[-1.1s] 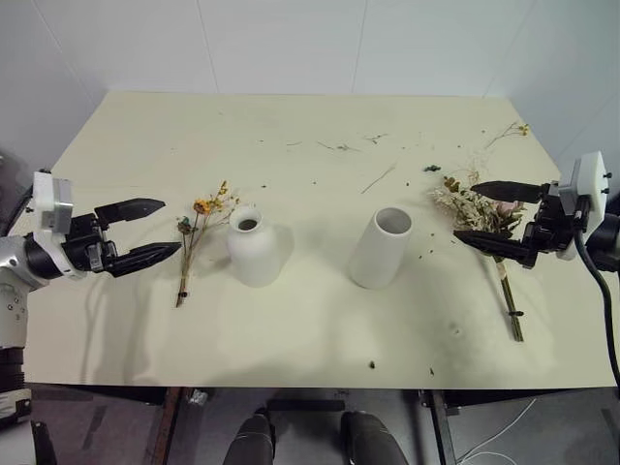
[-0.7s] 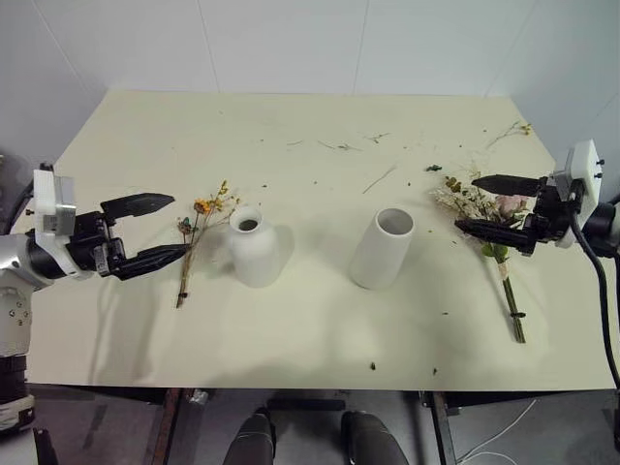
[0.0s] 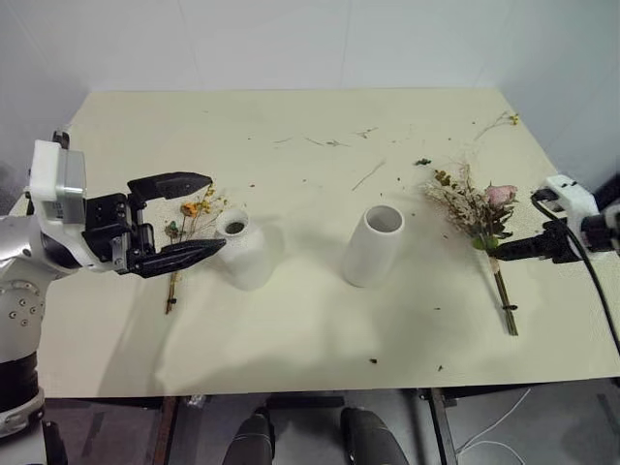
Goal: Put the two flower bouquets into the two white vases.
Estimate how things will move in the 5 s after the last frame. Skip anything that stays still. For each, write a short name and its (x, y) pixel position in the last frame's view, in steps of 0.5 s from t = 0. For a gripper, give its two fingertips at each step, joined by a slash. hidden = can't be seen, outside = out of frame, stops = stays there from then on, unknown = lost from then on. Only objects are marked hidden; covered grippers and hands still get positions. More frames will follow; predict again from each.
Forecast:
pink rose bouquet: (483, 226) (479, 221) (466, 193) (471, 75) (467, 55) (395, 108) (362, 136) (360, 138) (364, 139) stops
yellow flower bouquet: (186, 235) (186, 235) (186, 235) (186, 235) (186, 235) (186, 235) (186, 235) (186, 235) (187, 236) (188, 226) (170, 125)
left gripper: (213, 180)/(227, 241) (217, 185)/(232, 246) (218, 170)/(235, 232) (217, 166)/(236, 222) (212, 170)/(230, 217) (203, 167)/(223, 213) (136, 172)/(171, 203) (174, 249)/(180, 255) (198, 269)/(202, 272) (176, 256)/(178, 259) (168, 179)/(171, 182)
right gripper: (490, 249)/(486, 254) (476, 259)/(472, 262) (470, 239)/(467, 241) (442, 149)/(438, 152) (415, 126)/(409, 131) (391, 168)/(376, 188) (439, 170)/(416, 209) (431, 208)/(431, 264) (403, 217)/(407, 279) (401, 211)/(403, 275) (409, 200)/(407, 256)

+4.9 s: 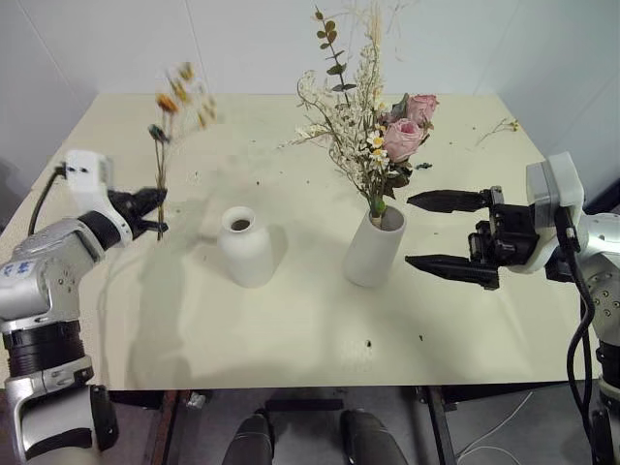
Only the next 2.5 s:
yellow flower bouquet: (172, 136) (155, 53) (190, 78) (201, 111) (221, 194) (219, 194)
left gripper: (165, 189)/(168, 192) (187, 117)/(191, 120) (219, 151)/(223, 154) (227, 178)/(238, 184) (209, 188)/(231, 219) (166, 194)/(191, 233)
right gripper: (406, 201)/(405, 259) (429, 195)/(418, 241) (439, 195)/(421, 235) (440, 196)/(420, 235) (440, 199)/(421, 238) (479, 201)/(461, 240)

